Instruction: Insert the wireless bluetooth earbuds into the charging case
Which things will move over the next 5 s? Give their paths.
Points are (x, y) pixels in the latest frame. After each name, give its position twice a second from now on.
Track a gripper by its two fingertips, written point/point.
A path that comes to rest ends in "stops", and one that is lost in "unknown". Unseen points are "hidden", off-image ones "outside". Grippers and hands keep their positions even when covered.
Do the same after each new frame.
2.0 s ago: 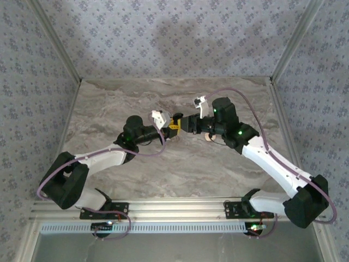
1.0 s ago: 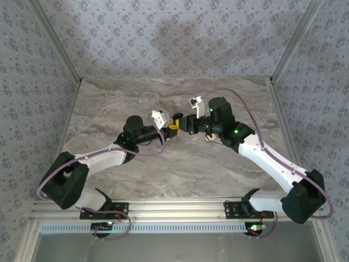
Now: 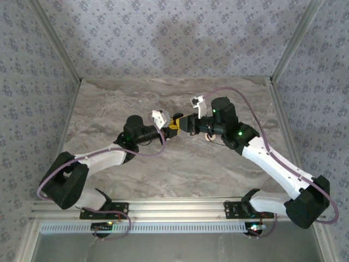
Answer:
black round charging case: (178, 118) (178, 118) (178, 119) (178, 120) (178, 120) (178, 121) (178, 121) (177, 122) (177, 124) stops
robot's left gripper: (180, 123)/(181, 126) (180, 123)/(181, 126) (180, 123)/(181, 126) (180, 124)/(181, 127) (179, 125)/(181, 128) (180, 125)/(182, 128) (180, 125)/(181, 128) (178, 127)/(179, 130) (177, 128)/(179, 131) stops
robot's right gripper: (176, 122)/(178, 121) (173, 122)/(174, 121) (174, 120)/(175, 120) (173, 119)/(175, 118) (174, 118)/(176, 117) (177, 116)/(179, 115) (177, 116)/(182, 115) (181, 121)/(186, 122) (177, 122)/(184, 124) stops

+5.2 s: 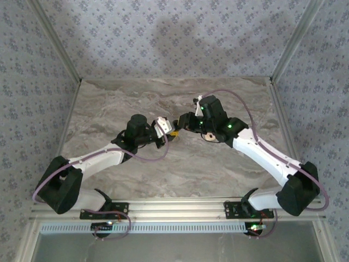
robot's right gripper: (179, 122)/(182, 123) (179, 122)/(182, 122) (181, 115)/(184, 115) (180, 116)/(183, 116) (179, 117)/(182, 117) (176, 118)/(181, 118) (176, 119)/(183, 119) (177, 120)/(185, 120) (182, 114)/(188, 114) (178, 111)/(183, 111) (178, 112)/(181, 112)

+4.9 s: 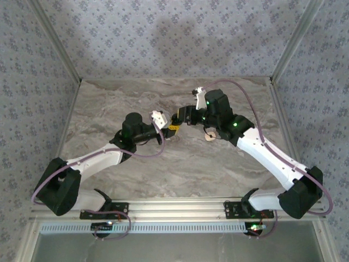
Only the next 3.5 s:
black round charging case: (176, 119) (176, 119) (177, 120) (179, 126) (179, 131) (178, 136) (177, 139) (177, 141)
robot's left gripper: (178, 123)/(179, 126) (178, 123)/(179, 126) (178, 124)/(180, 127) (181, 128)/(182, 132) (178, 125)/(179, 127) (177, 143)/(180, 143) (155, 138)/(170, 137) (98, 128)/(117, 124)
robot's right gripper: (178, 112)/(182, 112) (178, 117)/(182, 116) (177, 116)/(185, 115) (175, 119)/(181, 117) (187, 126)/(193, 124) (216, 137)/(233, 142) (232, 137)/(251, 141) (240, 138)/(259, 143)

